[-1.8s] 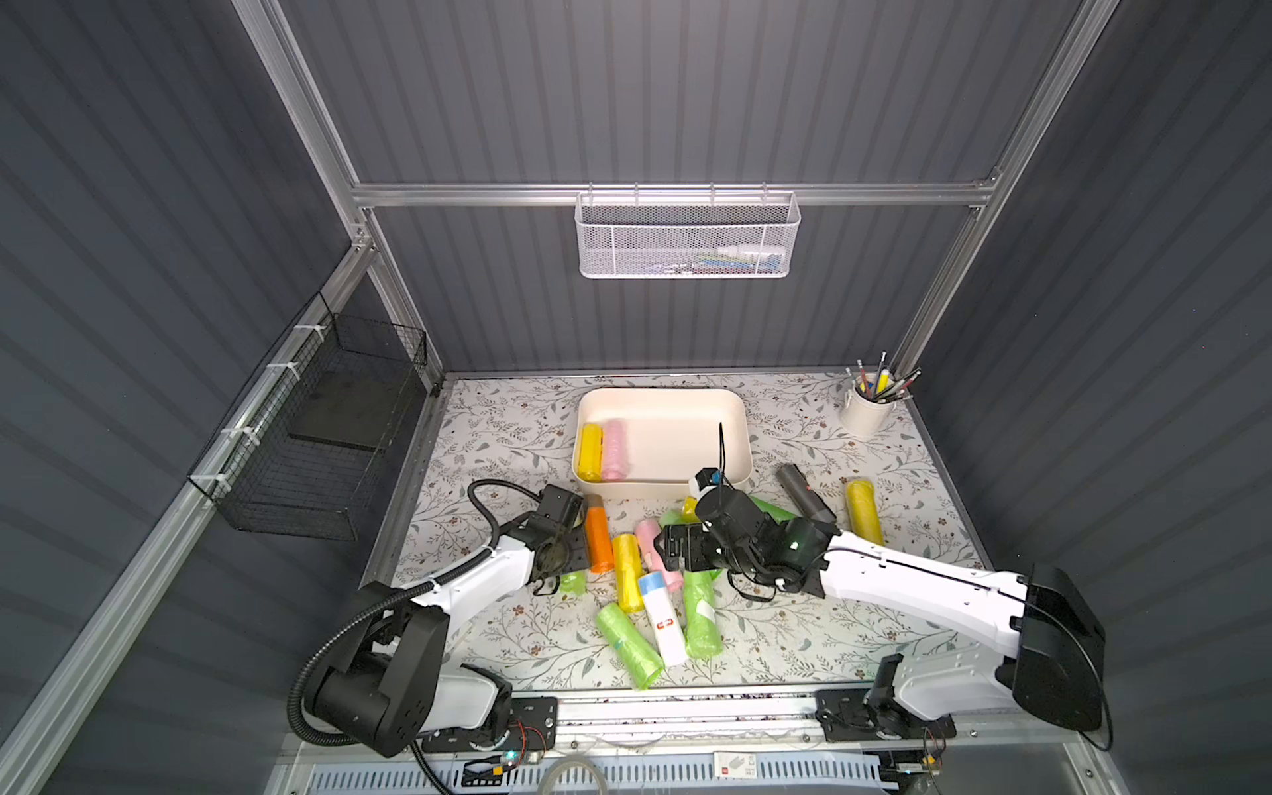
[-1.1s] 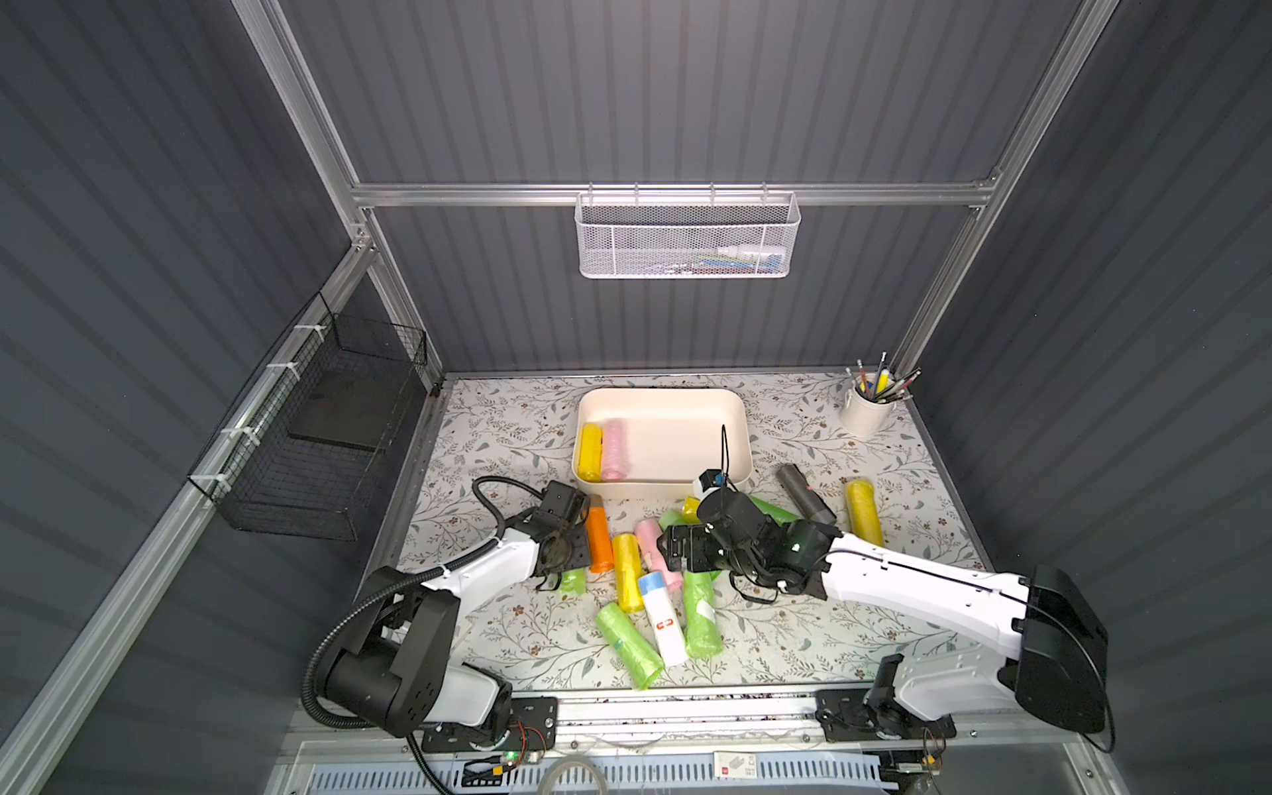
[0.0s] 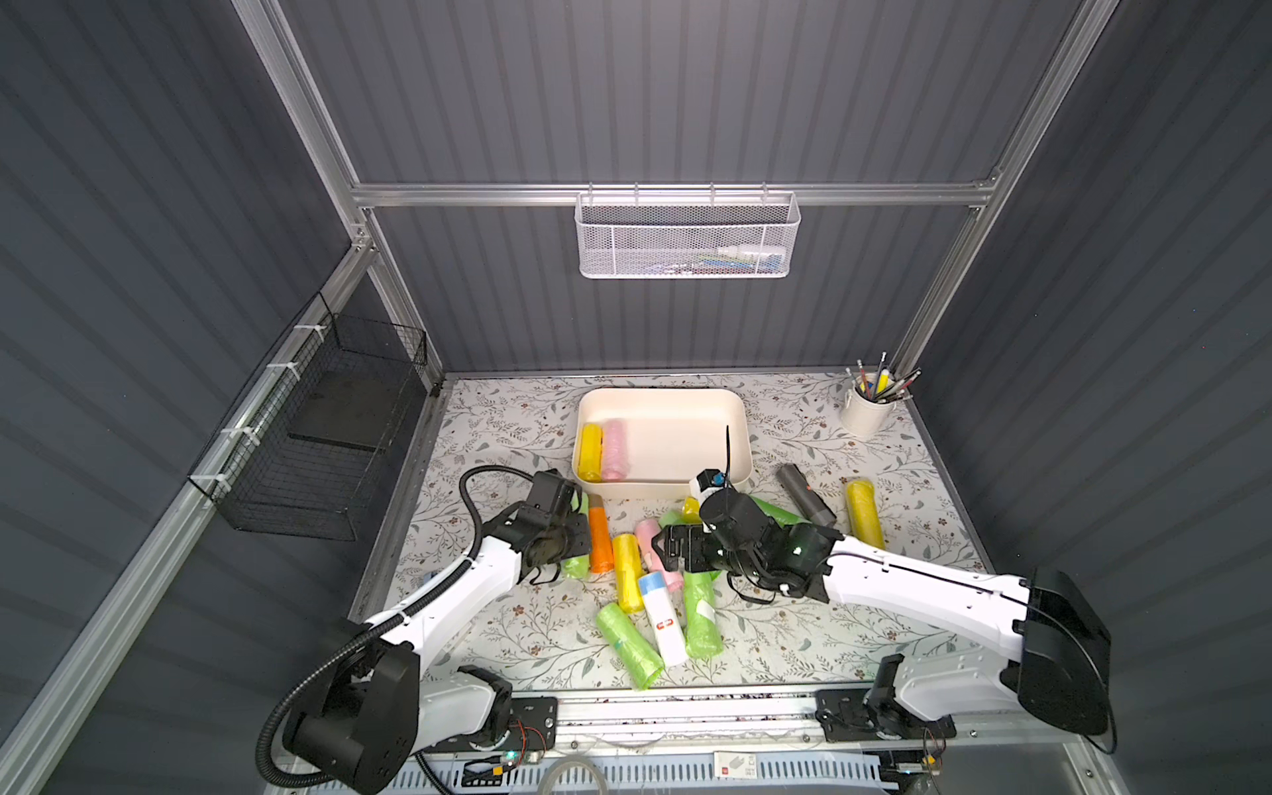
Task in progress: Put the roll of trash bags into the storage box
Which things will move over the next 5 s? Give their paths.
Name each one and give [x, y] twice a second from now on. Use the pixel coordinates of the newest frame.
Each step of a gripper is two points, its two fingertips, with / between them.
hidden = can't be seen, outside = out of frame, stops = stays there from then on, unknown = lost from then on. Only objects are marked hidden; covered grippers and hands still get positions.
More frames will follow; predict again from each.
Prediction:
green trash bag roll: [576, 535] [586, 505] [599, 475] [610, 449] [620, 434] [628, 428] [632, 429] [638, 437] stops
left gripper: [566, 551]/[588, 547] [576, 523]/[598, 517] [589, 494]/[611, 488] [601, 467]/[623, 461] [612, 451]/[634, 445] [620, 443]/[642, 438] [624, 443]/[646, 439] [630, 449]/[654, 445] [630, 451]/[654, 449] [629, 449]/[657, 446] [628, 443]/[660, 439]
right gripper: [656, 531]/[664, 568] [648, 523]/[660, 558] [648, 512]/[661, 548] [649, 500]/[664, 534] [655, 492]/[671, 527] [663, 488]/[679, 523] [670, 487]/[686, 521] [676, 491]/[692, 524] [684, 496]/[700, 531] stops

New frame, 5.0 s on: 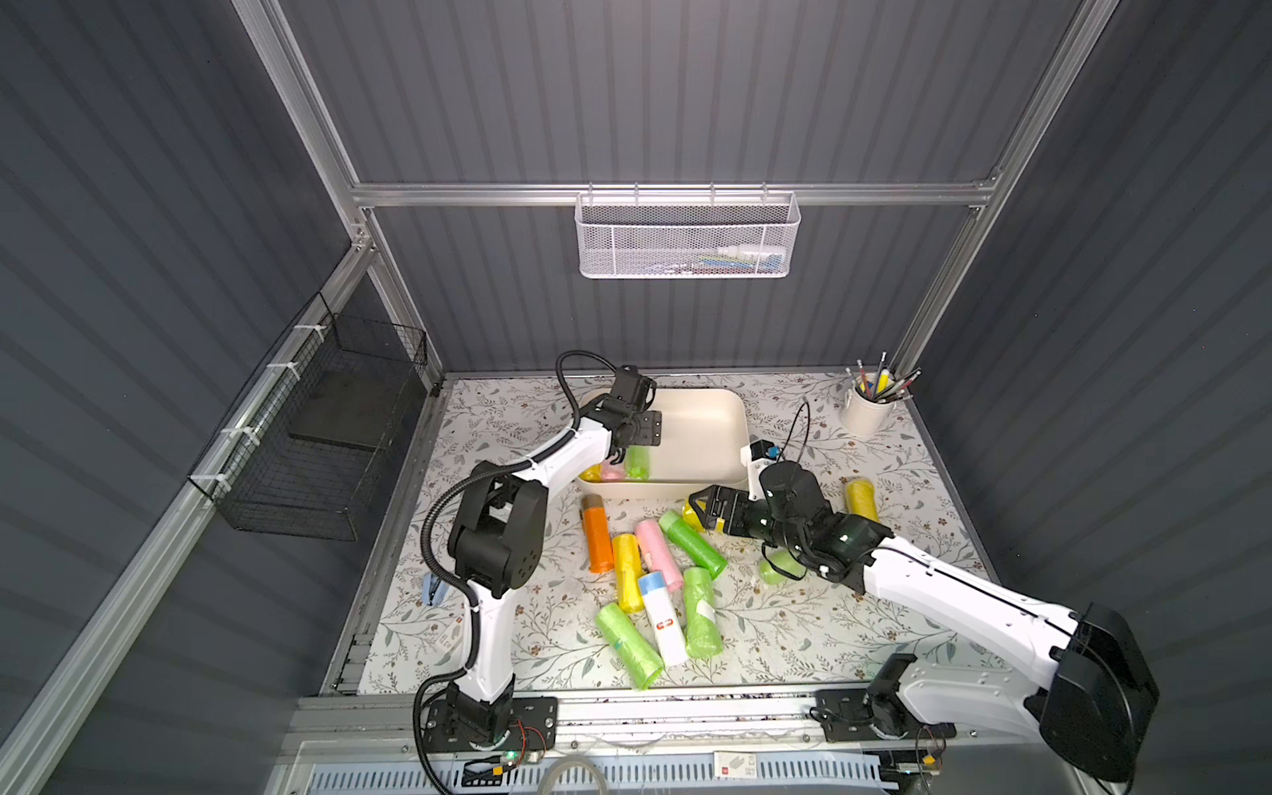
left gripper: [628, 443]/[660, 439] [638, 448]/[650, 414] [610, 502]/[611, 461] [592, 556]/[592, 515] [589, 574]/[590, 532] [587, 586]/[591, 545] [595, 589]/[600, 549] [599, 586]/[603, 547] stops
right gripper: [690, 493]/[704, 527] [707, 481]/[715, 517] [717, 477]/[718, 513] [729, 494]/[729, 531] [727, 510]/[726, 545] [716, 531]/[717, 567] [701, 558]/[705, 594] [690, 577]/[705, 608] [686, 588]/[708, 612] [686, 594]/[712, 612] [686, 600]/[715, 612]

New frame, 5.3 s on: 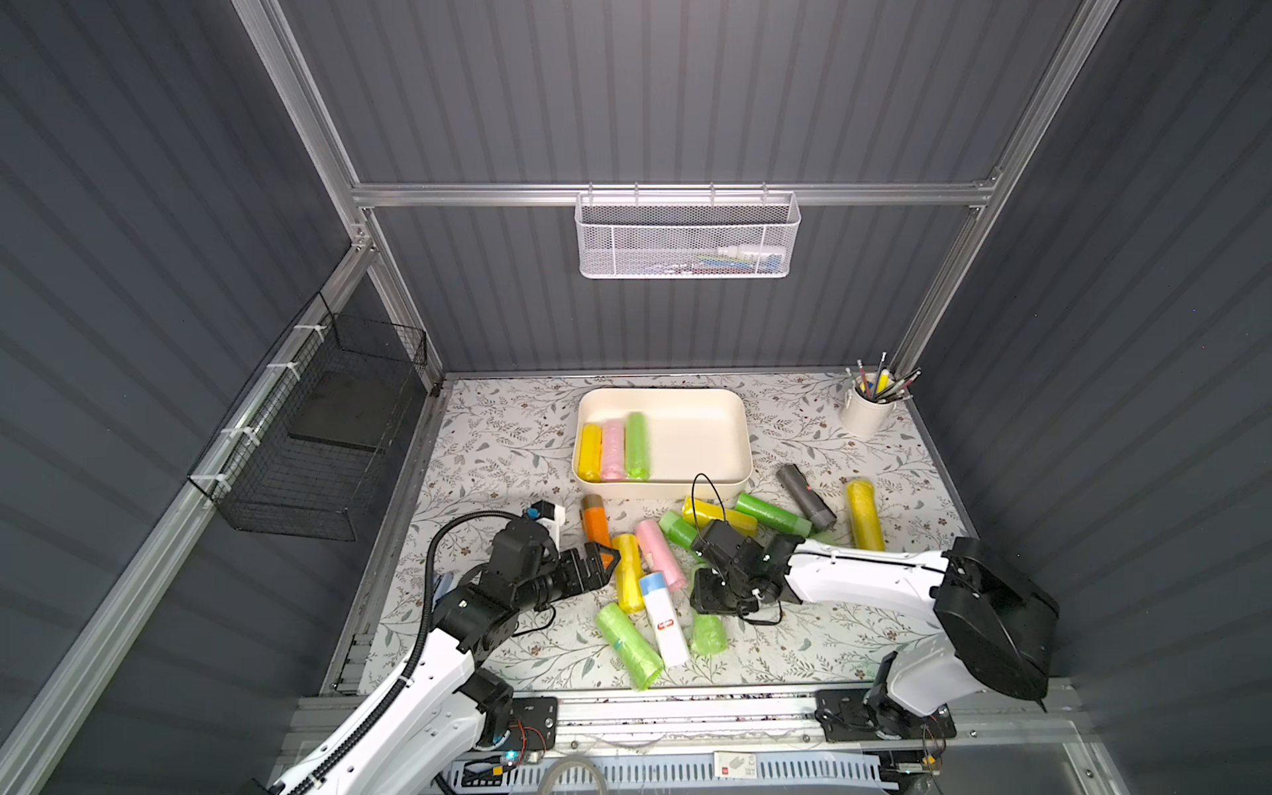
green trash bag roll: [708, 612] [715, 604] [725, 590] [741, 556] [741, 499] [723, 476] [704, 457] [686, 437] [680, 429] [672, 435] [664, 439]
left gripper: [606, 584]/[616, 551] [611, 580]/[624, 549] [618, 570]/[634, 543] [640, 529]/[652, 499] [652, 511]/[666, 485] [651, 491]/[661, 464] [648, 473]/[656, 445] [644, 477]/[648, 447] [638, 485]/[640, 453] stops
right gripper: [692, 600]/[721, 610] [700, 593]/[730, 604] [712, 584]/[741, 594] [727, 547]/[757, 558] [725, 487]/[757, 499] [708, 465]/[737, 475] [690, 447]/[718, 455] [674, 429]/[700, 437] [668, 419]/[694, 427] [660, 427]/[686, 435] [654, 431]/[678, 439]

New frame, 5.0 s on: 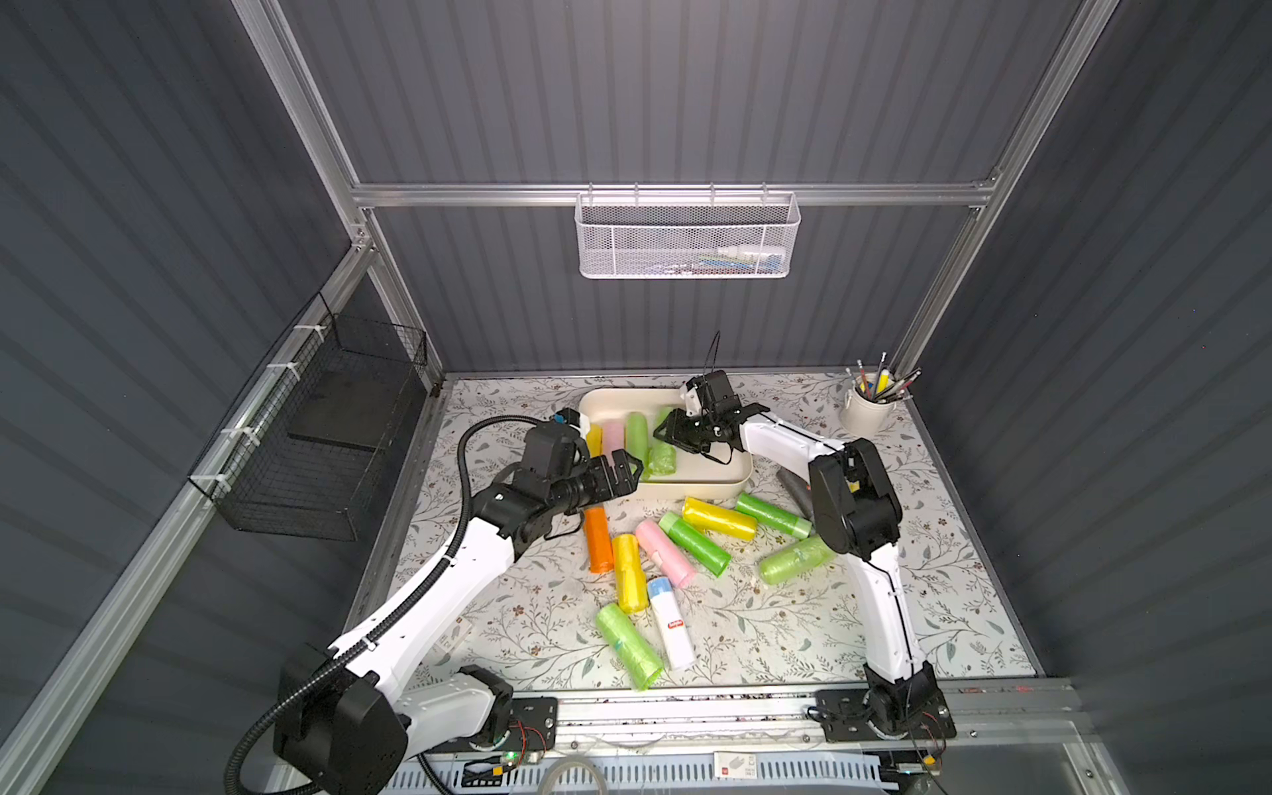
left gripper: [636, 489]/[638, 457] [636, 491]/[640, 459] [636, 495]/[640, 463] [634, 501]/[636, 467] [630, 505]/[632, 471] [624, 510]/[621, 476] [610, 533]/[604, 497] [605, 570]/[597, 532] [610, 598]/[599, 562] [613, 623]/[630, 595] [611, 644]/[647, 623]
right gripper: [654, 431]/[678, 439] [650, 431]/[674, 439] [648, 425]/[676, 439] [648, 401]/[674, 417] [668, 409]/[686, 425] [690, 408]/[704, 430] [727, 458]/[740, 487] [751, 519]/[765, 553] [745, 539]/[761, 573] stops

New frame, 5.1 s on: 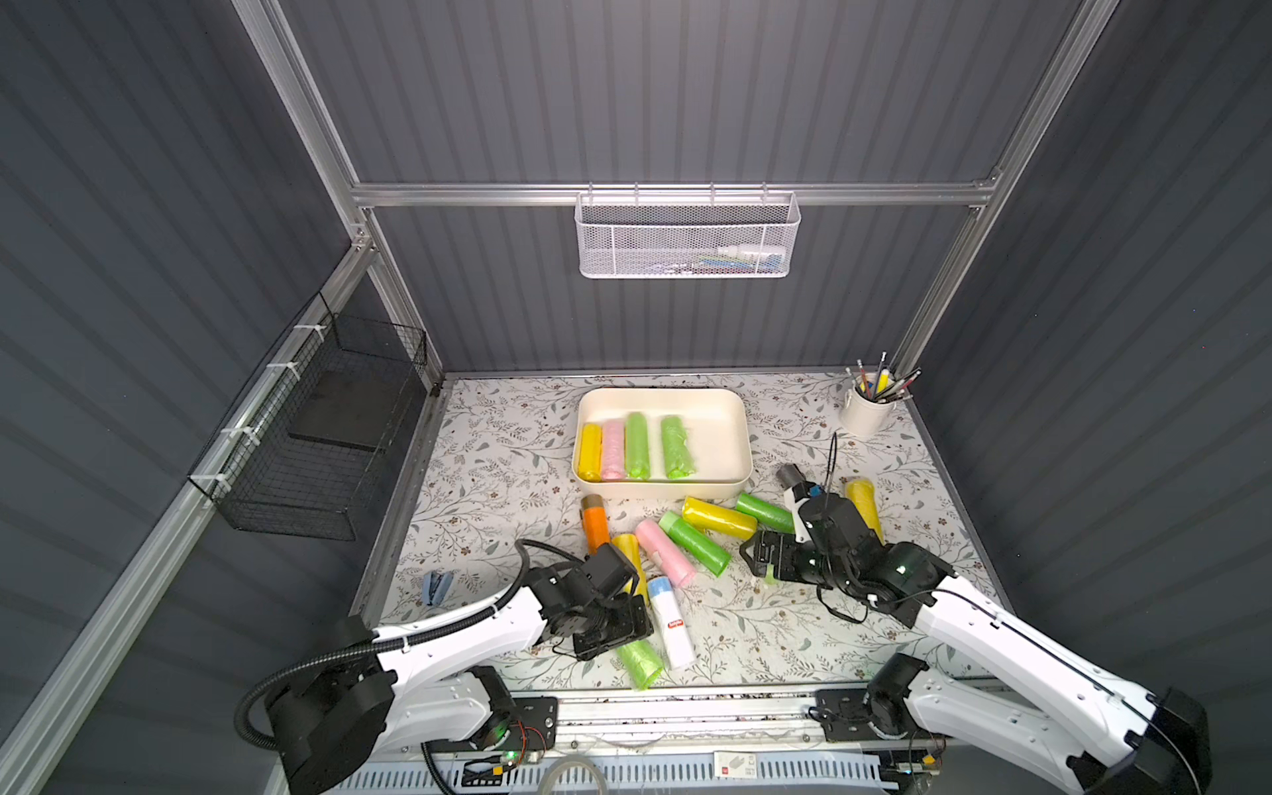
green trash bag roll: [630, 646] [634, 644] [638, 636] [640, 605] [646, 559] [648, 503] [656, 452] [658, 435] [652, 425] [658, 425] [660, 434]
left gripper: [610, 648]/[650, 628] [615, 645]/[650, 629] [618, 637]/[650, 625] [622, 611]/[654, 600] [630, 571]/[664, 563] [632, 513]/[662, 509] [643, 458]/[674, 454] [648, 441]/[676, 439] [640, 429]/[666, 427] [648, 427]/[674, 425] [650, 436]/[676, 432]
right gripper: [743, 541]/[757, 574] [744, 541]/[758, 574] [742, 540]/[758, 574] [729, 537]/[750, 571] [721, 530]/[745, 564] [719, 527]/[745, 562] [729, 525]/[755, 563] [735, 525]/[761, 564] [737, 523]/[761, 562] stops

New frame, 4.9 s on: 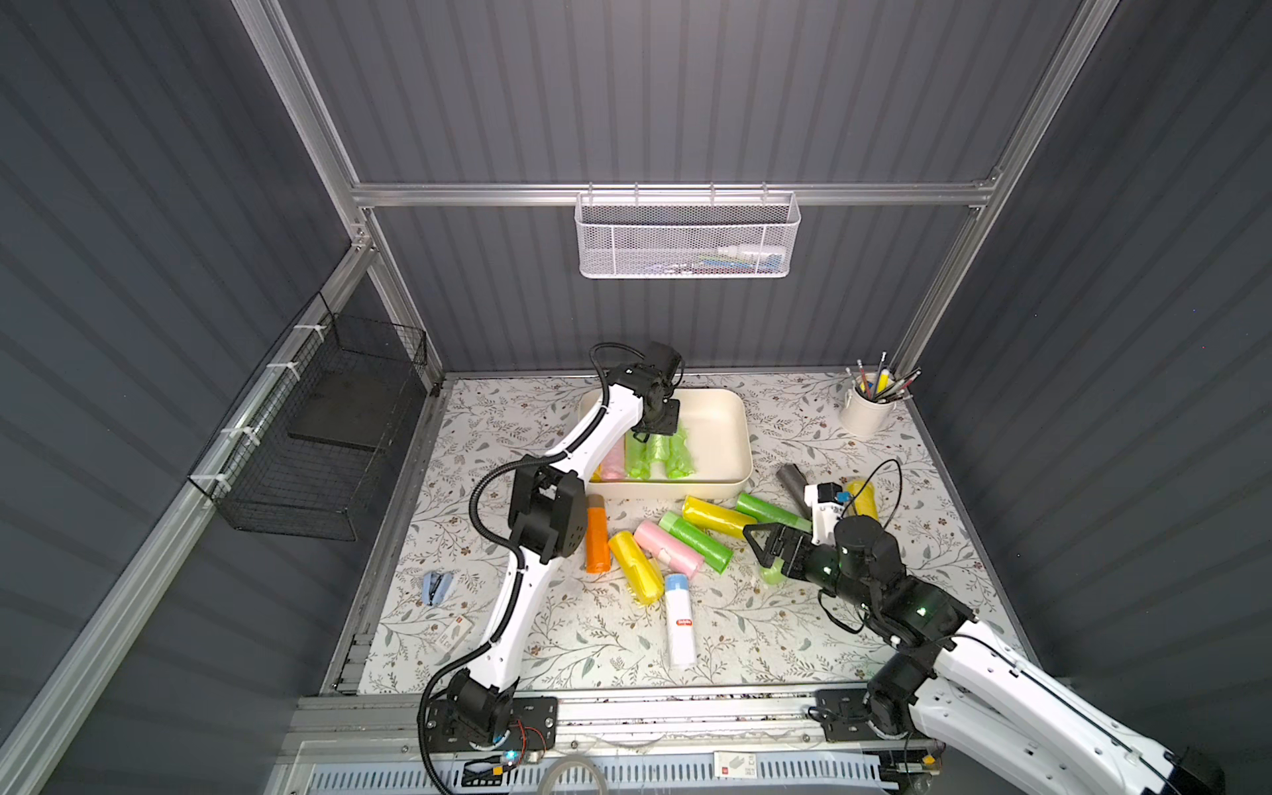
left gripper: [650, 435]/[676, 431] [650, 439]/[676, 435] [646, 439]/[672, 435] [644, 437]/[672, 435] [642, 429]/[675, 425] [655, 412]/[678, 394] [648, 428]/[654, 392] [596, 507]/[596, 464] [575, 560]/[575, 516] [579, 578]/[583, 537] [587, 588]/[595, 550]
right gripper: [745, 529]/[765, 566] [745, 529]/[763, 566] [741, 531]/[761, 568] [741, 531]/[761, 568] [738, 532]/[758, 568] [739, 529]/[757, 564] [757, 514]/[769, 547] [777, 492]/[778, 527] [757, 489]/[755, 528] [711, 517]/[709, 556] [680, 544]/[680, 580]

